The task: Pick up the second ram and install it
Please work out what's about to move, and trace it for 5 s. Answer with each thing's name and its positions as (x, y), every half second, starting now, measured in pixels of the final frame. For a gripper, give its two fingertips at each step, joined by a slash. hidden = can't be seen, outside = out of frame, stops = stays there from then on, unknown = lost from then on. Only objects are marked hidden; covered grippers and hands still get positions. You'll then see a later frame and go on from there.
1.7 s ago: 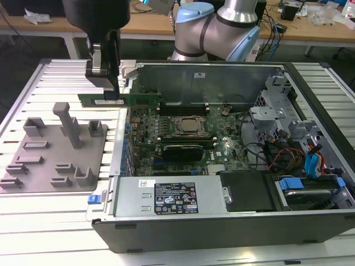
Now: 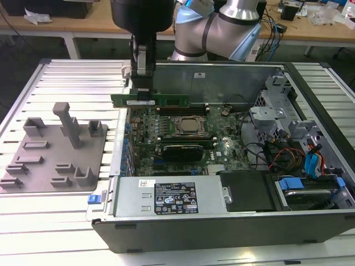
green RAM stick: (150, 101) (160, 103) (170, 106) (178, 108) (182, 111) (188, 114) (188, 113) (187, 113) (186, 113) stops
gripper: (145, 109)/(145, 109) (154, 109)/(154, 109) (162, 111)/(162, 111) (171, 115)/(171, 115) (177, 118)/(177, 118) (181, 120)/(181, 120) (182, 120)/(182, 120) (181, 116)/(181, 116) (180, 114)/(180, 114) (179, 117)/(179, 117) (179, 119)/(179, 119)

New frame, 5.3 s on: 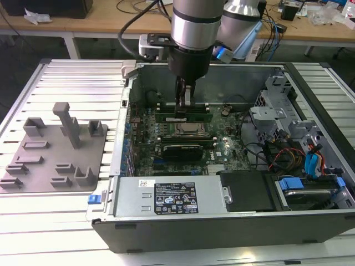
green RAM stick: (184, 118) (184, 120) (184, 121) (184, 121) (184, 122) (184, 124) (184, 125) (184, 127) (184, 128) stops
gripper: (178, 122)/(178, 122) (178, 125)/(178, 125) (178, 125)/(178, 125) (179, 125)/(179, 125) (179, 125)/(179, 125) (179, 127)/(179, 127) (179, 129)/(179, 129) (179, 130)/(179, 130) stops

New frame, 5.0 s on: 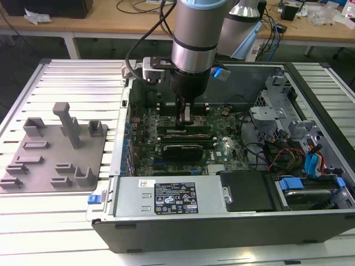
gripper: (179, 133)/(179, 133) (182, 134)/(182, 134) (184, 135)/(184, 135) stops

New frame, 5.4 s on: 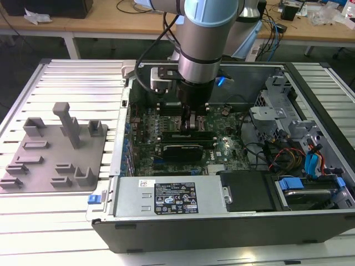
gripper: (184, 137)/(184, 137) (184, 138)/(184, 138) (184, 138)/(184, 138) (184, 138)/(184, 138) (184, 139)/(184, 139) (184, 139)/(184, 139) (184, 137)/(184, 139) (185, 131)/(185, 133) (190, 130)/(190, 132) stops

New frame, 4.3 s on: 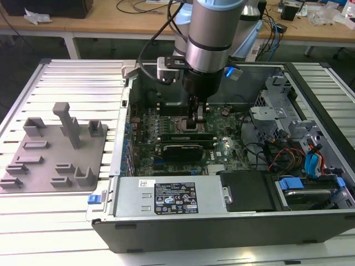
gripper: (190, 130)/(190, 132) (190, 131)/(190, 131) (190, 131)/(190, 131) (190, 131)/(190, 131) (192, 131)/(192, 131) (194, 131)/(194, 131) (196, 131)/(196, 131) (201, 131)/(201, 131) (205, 131)/(205, 131) (210, 133)/(210, 133) (210, 135)/(210, 135)

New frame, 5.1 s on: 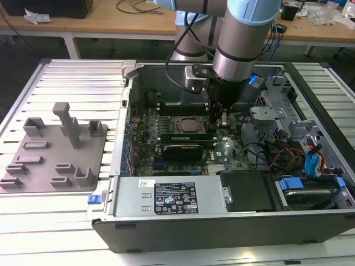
gripper: (210, 135)/(210, 135) (210, 136)/(210, 136) (210, 137)/(210, 137) (210, 137)/(210, 137) (210, 138)/(210, 138) (210, 136)/(210, 136) (211, 132)/(211, 132) (208, 132)/(208, 132) (202, 132)/(202, 132) (193, 133)/(193, 133) (185, 133)/(185, 133)

